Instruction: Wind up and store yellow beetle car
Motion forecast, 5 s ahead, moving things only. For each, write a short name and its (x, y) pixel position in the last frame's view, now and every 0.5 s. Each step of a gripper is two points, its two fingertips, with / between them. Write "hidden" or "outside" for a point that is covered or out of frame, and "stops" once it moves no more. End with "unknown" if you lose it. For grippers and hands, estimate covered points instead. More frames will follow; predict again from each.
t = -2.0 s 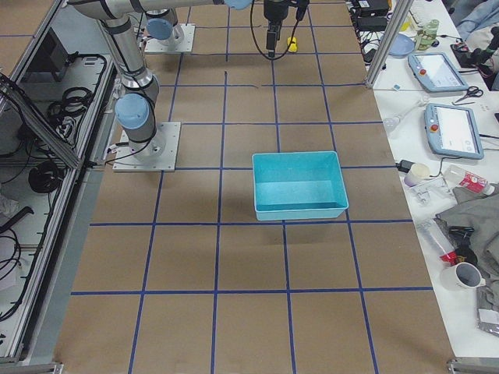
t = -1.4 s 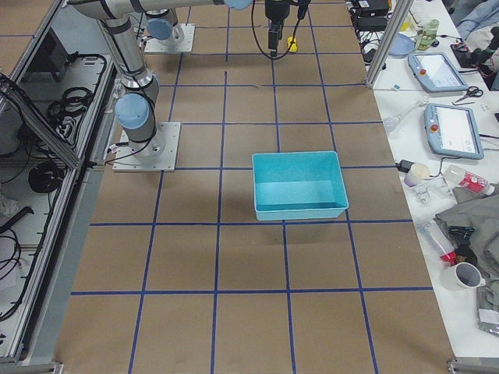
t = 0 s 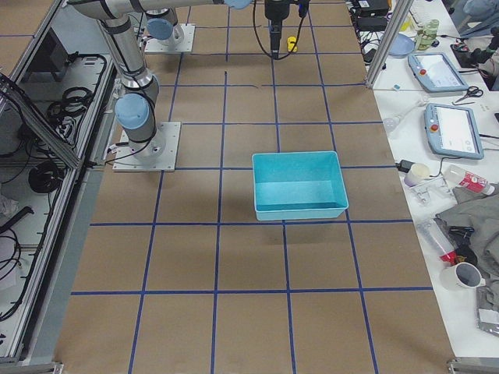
robot's left gripper: outside outside outside outside outside/(271, 2) (265, 1)/(281, 6) (275, 15)/(292, 16) (284, 28)/(300, 28) (285, 38)/(301, 38) (284, 43)/(299, 43) (283, 43)/(298, 43)

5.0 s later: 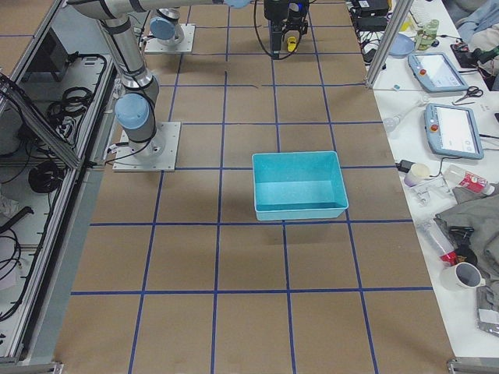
yellow beetle toy car: (292, 44) (294, 44) (296, 44) (294, 48) (293, 51) (292, 53) (291, 55) (290, 48) (290, 41) (289, 36) (288, 57)
robot's left gripper: (283, 43)/(298, 43) (287, 45)/(295, 45) (291, 44)/(299, 43) (290, 50)/(297, 49) (287, 54)/(295, 54) (287, 56)/(295, 56) (287, 54)/(295, 55) (288, 49)/(295, 50) (287, 43)/(294, 43) (285, 37)/(292, 38) (282, 35)/(293, 35)

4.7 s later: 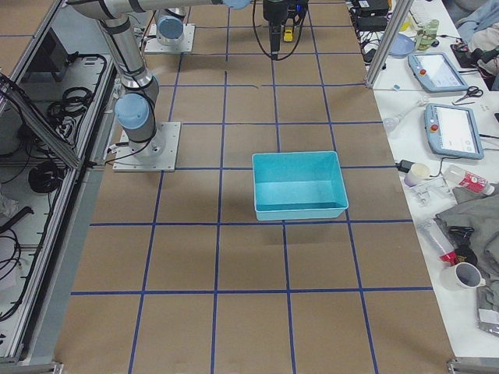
yellow beetle toy car: (288, 34) (288, 75) (288, 115) (288, 149) stops
robot's left gripper: (284, 36)/(292, 36) (280, 30)/(296, 31) (278, 12)/(293, 16) (283, 2)/(294, 9) outside/(293, 6) outside outside/(265, 3) outside/(257, 2) outside outside outside
robot's right gripper: (274, 46)/(274, 60) (274, 46)/(274, 60) (274, 46)/(274, 60) (273, 46)/(274, 60) (273, 47)/(273, 61) (266, 61)/(266, 75) (260, 81)/(266, 95) (259, 97)/(274, 108) (262, 110)/(281, 114) (267, 124)/(287, 122) (272, 136)/(290, 131)

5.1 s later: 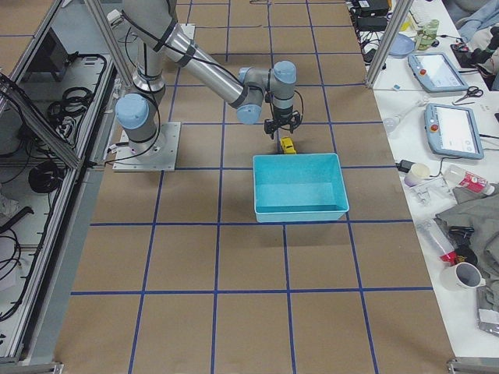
yellow beetle toy car: (287, 146) (288, 146) (289, 145) (290, 144) (298, 137) (301, 143) (298, 168) (295, 179) (291, 184) (288, 190) (288, 191)
robot's right gripper: (273, 138)/(290, 133) (275, 146)/(291, 142) (282, 147)/(291, 144) (283, 140)/(293, 138) (291, 127)/(302, 126) (294, 135)/(306, 134) (291, 162)/(303, 161) (284, 180)/(296, 180) (281, 184)/(293, 184) (273, 169)/(296, 169) (269, 142)/(294, 145)

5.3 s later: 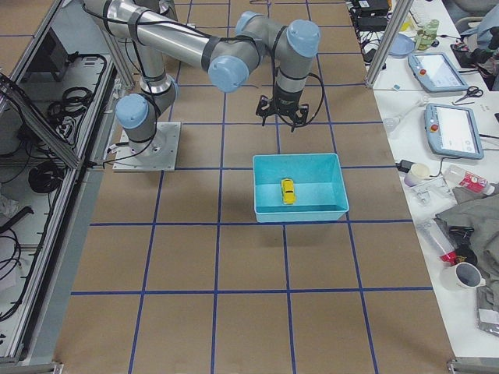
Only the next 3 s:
robot's right gripper: (265, 125)/(291, 130) (266, 99)/(290, 109) (268, 65)/(287, 78) (267, 45)/(277, 60) (270, 43)/(275, 58) stops

